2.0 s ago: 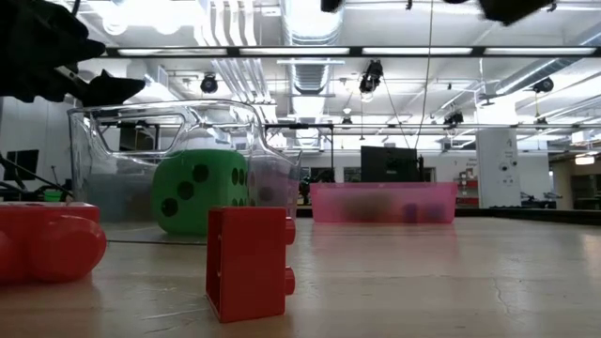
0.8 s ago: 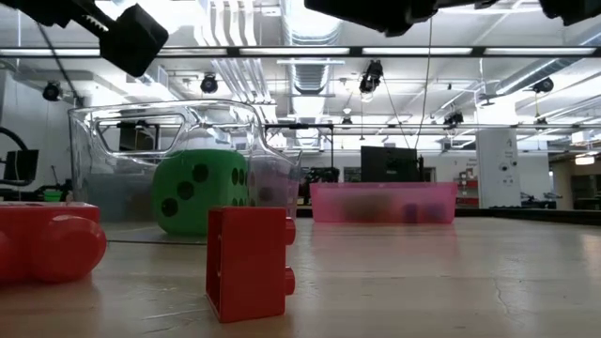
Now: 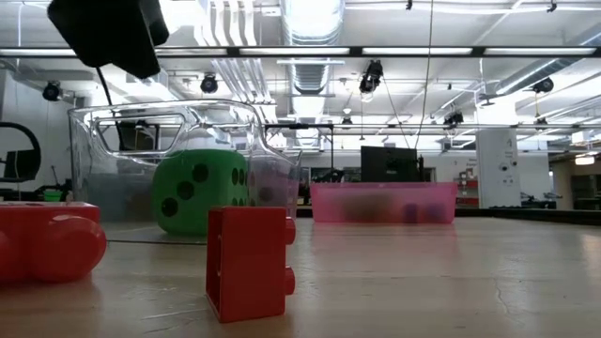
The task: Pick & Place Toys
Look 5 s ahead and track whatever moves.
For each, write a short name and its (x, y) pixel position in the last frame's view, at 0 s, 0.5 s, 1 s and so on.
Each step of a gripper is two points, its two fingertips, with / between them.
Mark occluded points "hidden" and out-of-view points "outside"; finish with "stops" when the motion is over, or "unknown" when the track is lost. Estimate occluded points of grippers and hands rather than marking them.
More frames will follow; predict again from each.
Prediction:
red toy block with rounded bumps: (39, 242) (39, 242) (39, 242) (44, 241) (48, 242) (103, 101) (192, 48) (269, 28) (282, 15) (288, 8) (291, 7)
robot's left gripper: (152, 67)/outside (82, 149)/(23, 24) (53, 213)/(19, 181) (19, 267)/outside (9, 265)/outside (96, 139)/(82, 112) outside (284, 51)/(290, 26) (297, 34)/(303, 3) (307, 12)/outside (308, 7)/outside
robot's right gripper: outside outside outside outside outside outside outside outside outside/(305, 8) outside/(306, 15) outside

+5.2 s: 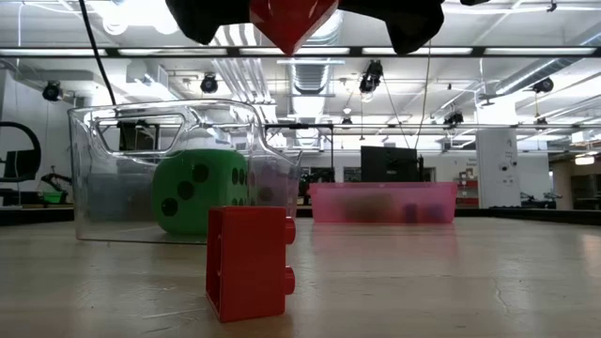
red toy block with rounded bumps: (293, 7) (297, 2) (289, 0) (273, 3) (258, 12) hidden (345, 59) (356, 103) (374, 168) (380, 185) (385, 193)
robot's left gripper: (310, 2)/outside outside outside (149, 37)/outside (151, 73)/(86, 37) (142, 134)/(73, 128) stops
robot's right gripper: outside outside outside outside outside outside (331, 2)/(330, 20) (353, 88)/(362, 94) (368, 161)/(379, 161) (369, 173)/(383, 174) (354, 162)/(377, 168)

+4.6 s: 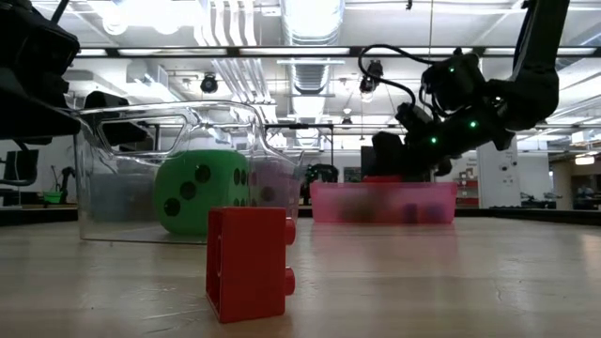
red toy block with rounded bumps: (380, 186) (385, 194) (390, 202) (395, 209) stops
red studded building brick: (249, 263) (249, 263) (249, 263) (249, 263) (249, 263) (249, 263) (251, 262) (256, 261) (261, 260) hidden hidden
robot's right gripper: (367, 174)/(384, 175) (351, 156)/(373, 163) (335, 98)/(340, 121) (324, 37)/(322, 89) (225, 152)/(269, 182) (177, 154)/(259, 187) (228, 205)/(294, 216) (228, 225)/(294, 231) (205, 310)/(278, 285) (246, 299)/(269, 288) (258, 285)/(258, 285)

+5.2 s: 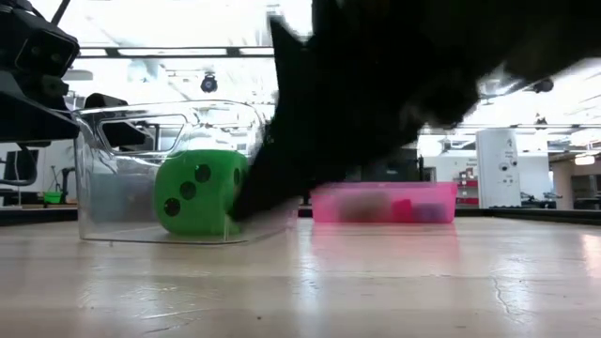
robot's left gripper: (141, 138)/(72, 132) (141, 138)/(73, 132) (137, 144)/(74, 113) outside outside outside outside (151, 51)/outside (136, 100)/(105, 46) (144, 84)/(103, 41) (151, 50)/(102, 6)
robot's right gripper: (249, 228)/(249, 228) outside outside outside outside (505, 19)/(504, 19) (460, 39)/(460, 39) (433, 42)/(433, 42) stops

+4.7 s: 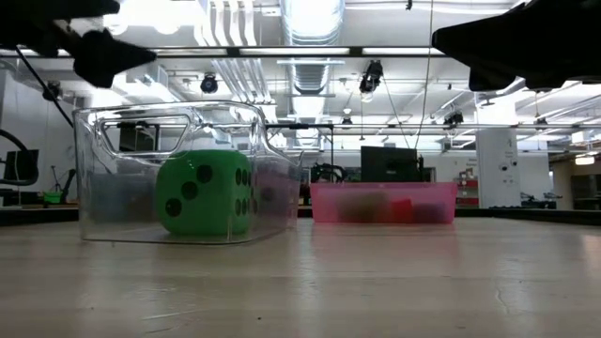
robot's left gripper: (153, 54)/(114, 8) (149, 53)/(99, 14) (148, 57)/(96, 22) (151, 38)/outside (141, 35)/outside (68, 10)/outside (47, 36)/outside (21, 78)/outside (31, 93)/outside (6, 132)/outside outside

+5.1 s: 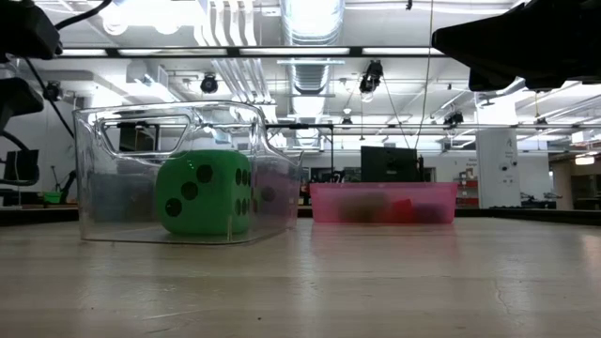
robot's right gripper: (432, 42)/(432, 42) (429, 21)/(428, 21) outside outside outside outside (391, 4)/(391, 4) (391, 77)/(391, 77) (392, 94)/(392, 95) stops

